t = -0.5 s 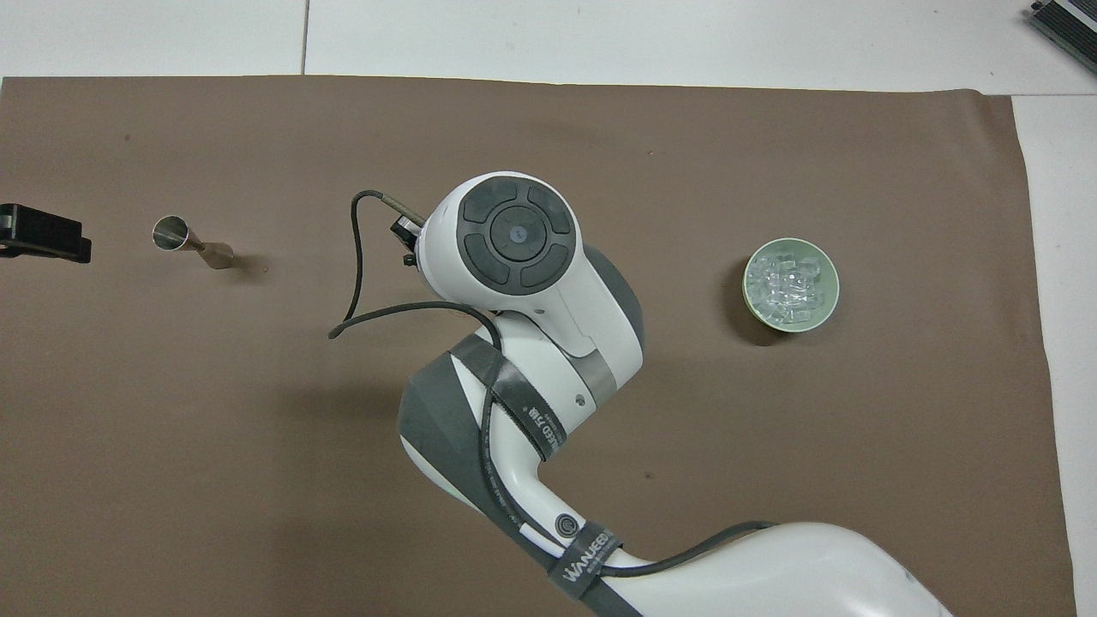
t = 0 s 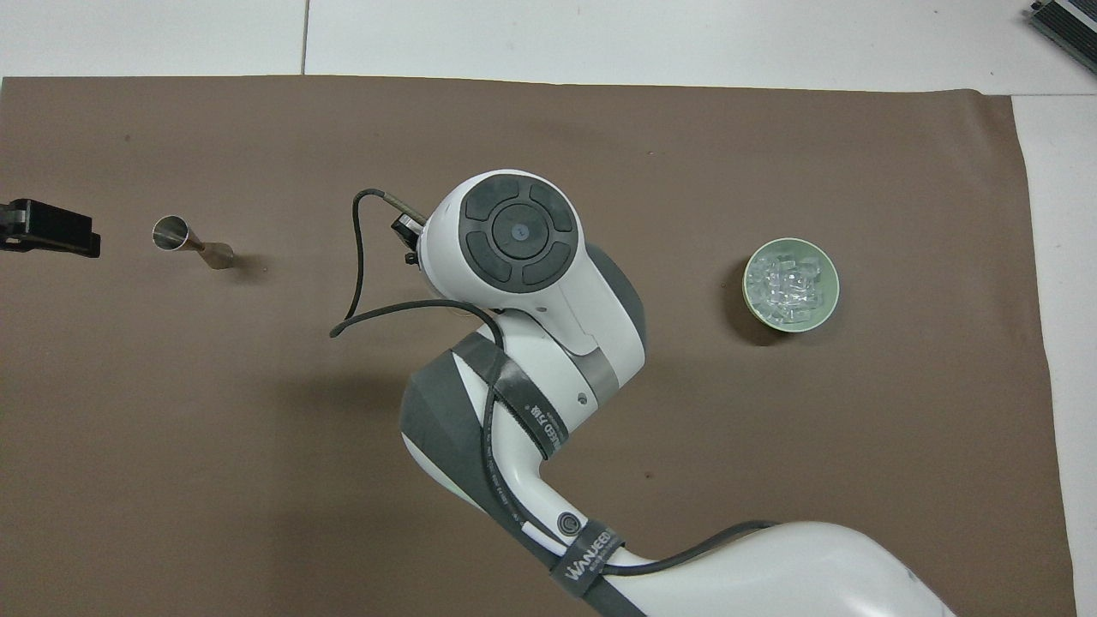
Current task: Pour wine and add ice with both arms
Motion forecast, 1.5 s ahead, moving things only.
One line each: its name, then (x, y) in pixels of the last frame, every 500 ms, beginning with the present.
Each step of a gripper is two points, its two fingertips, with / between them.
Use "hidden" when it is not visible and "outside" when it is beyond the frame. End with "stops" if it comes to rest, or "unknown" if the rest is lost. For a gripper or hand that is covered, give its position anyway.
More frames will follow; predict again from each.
right gripper: (454, 247)/(470, 278) (590, 228)/(604, 261) (769, 204)/(780, 236) (936, 217)/(940, 250)

